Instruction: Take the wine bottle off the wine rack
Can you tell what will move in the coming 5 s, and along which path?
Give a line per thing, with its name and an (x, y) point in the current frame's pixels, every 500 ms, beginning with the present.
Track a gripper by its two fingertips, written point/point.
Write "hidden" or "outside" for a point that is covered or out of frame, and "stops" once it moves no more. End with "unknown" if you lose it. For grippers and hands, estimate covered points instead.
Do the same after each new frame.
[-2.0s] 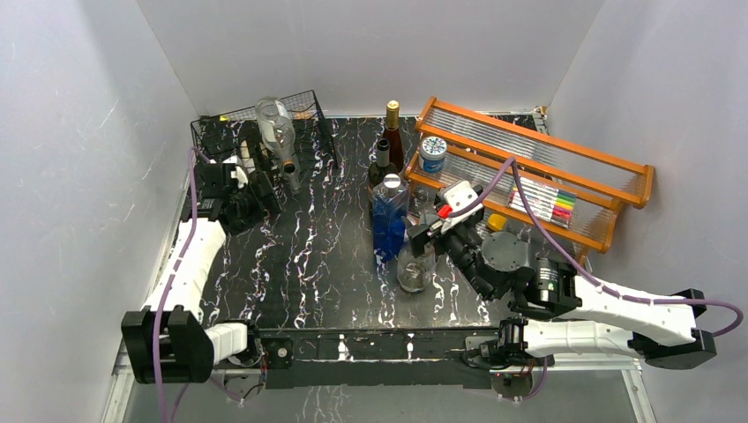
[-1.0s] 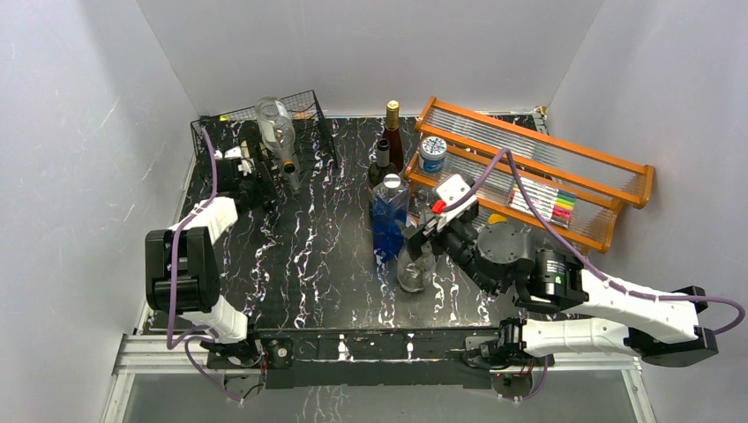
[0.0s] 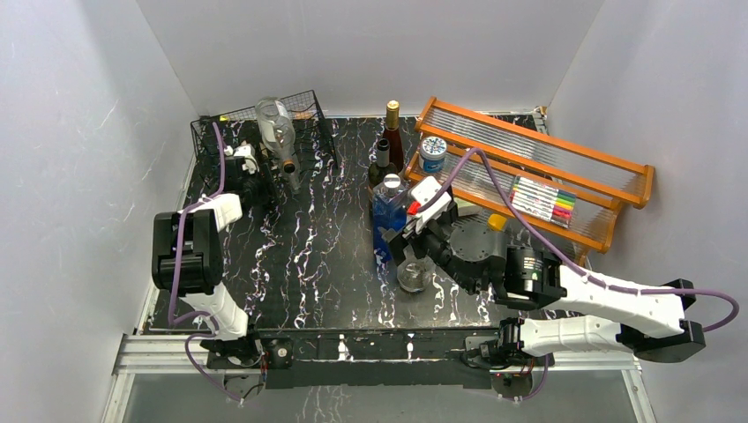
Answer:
dark wine bottle with label: (259, 164) (259, 164) (260, 170) (261, 182) (265, 198) (271, 213) (286, 227) (301, 238) (314, 249) (321, 251) (321, 251)
robot's left gripper: (261, 196)/(276, 192) (266, 200)/(274, 197) (264, 209)/(271, 206) (267, 223)/(274, 219) (272, 236)/(279, 231) (283, 256)/(288, 250) (297, 268)/(303, 262) (303, 284)/(310, 279) (306, 296)/(314, 293) stops
robot's right gripper: (379, 226)/(414, 197) (385, 223)/(420, 194) (394, 223)/(430, 194) (398, 226)/(433, 196) (378, 232)/(410, 199) (354, 226)/(384, 189) (311, 242)/(331, 200) (315, 292)/(314, 251) (319, 293)/(315, 256) (320, 283)/(316, 249) (308, 280)/(305, 247)

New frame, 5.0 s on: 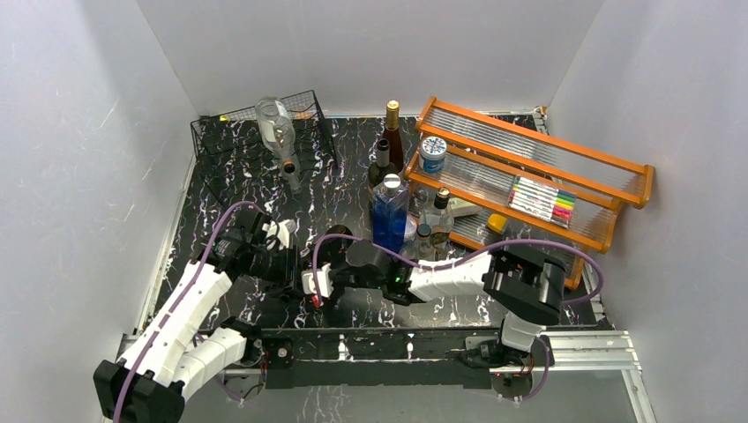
dark wine bottle with label: (321, 251) (321, 251) (320, 248) (317, 245) (315, 242) (319, 236) (335, 221) (349, 208) (354, 205) stops
robot's left gripper: (304, 297)/(312, 295) (301, 284)/(318, 281) (286, 260)/(308, 260) (286, 237)/(307, 245) (293, 225)/(302, 228) (299, 214)/(308, 218) (319, 203)/(328, 207) (337, 176)/(346, 180) (351, 167)/(359, 171) (339, 156)/(364, 167) (285, 185)/(322, 195)
robot's right gripper: (313, 282)/(308, 248) (302, 278)/(303, 244) (302, 266)/(309, 233) (301, 252)/(315, 221) (297, 247)/(313, 217) (296, 238)/(315, 204) (340, 220)/(365, 185) (355, 207)/(386, 179) (364, 211)/(396, 184) (371, 204)/(404, 179) (366, 203)/(400, 177)

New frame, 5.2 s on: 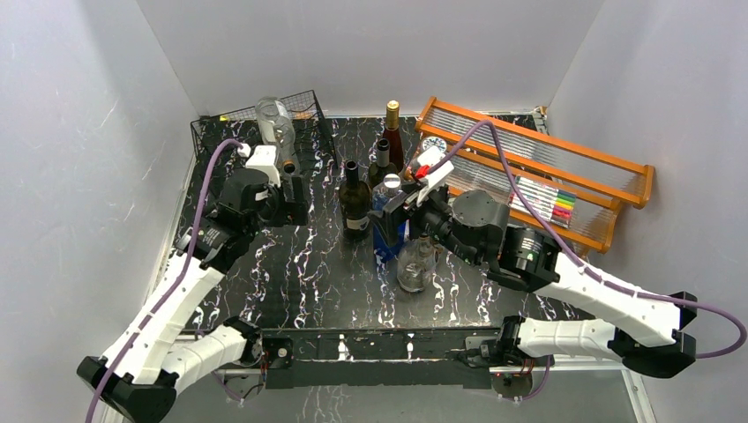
slim clear glass bottle: (289, 166) (289, 166) (289, 166) (289, 166) (289, 166) (289, 171) (290, 183) (293, 194) (297, 215) (295, 229) (299, 240)
robot's left gripper: (268, 203)/(306, 204) (268, 222)/(296, 208) (282, 212)/(296, 200) (291, 190)/(299, 180) (296, 181)/(300, 176) (296, 193)/(300, 188) (295, 210)/(298, 204) (293, 229)/(296, 223) (287, 245)/(293, 239) (289, 262)/(299, 259) (286, 264)/(297, 264)
robot's right gripper: (369, 211)/(402, 185) (383, 213)/(416, 187) (395, 212)/(428, 187) (403, 209)/(436, 185) (400, 210)/(434, 187) (396, 212)/(429, 188) (392, 213)/(426, 188) (386, 215)/(420, 190) (357, 228)/(385, 198) (324, 260)/(335, 222) (318, 276)/(324, 240)

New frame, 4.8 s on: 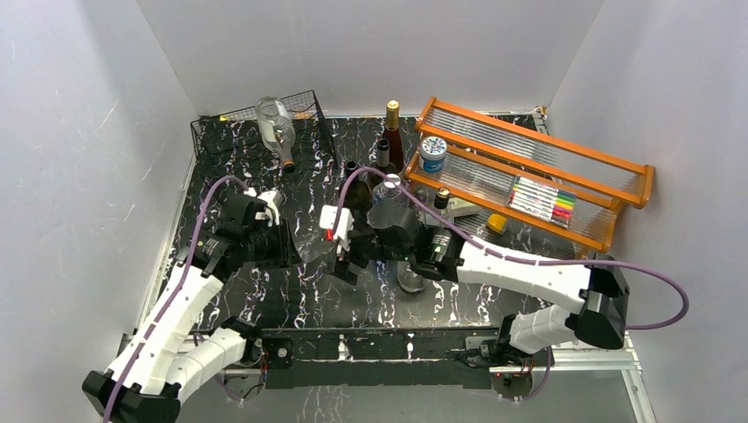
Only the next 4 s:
slim clear glass bottle: (294, 236) (306, 247) (315, 252) (321, 255) (321, 254) (321, 252) (331, 251) (344, 250) (358, 248)
robot's left gripper: (290, 262)/(300, 261) (286, 263)/(296, 262) (292, 258)/(301, 258) (286, 244)/(306, 244) (293, 238)/(301, 238) (294, 226)/(304, 228) (306, 221)/(315, 224) (343, 222)/(352, 227) (355, 216)/(367, 223)
robot's right gripper: (322, 269)/(330, 230) (313, 274)/(320, 238) (302, 269)/(307, 245) (300, 269)/(307, 246) (300, 268)/(308, 244) (303, 259)/(318, 226) (340, 190)/(374, 158) (402, 144)/(445, 129) (443, 135)/(489, 128)

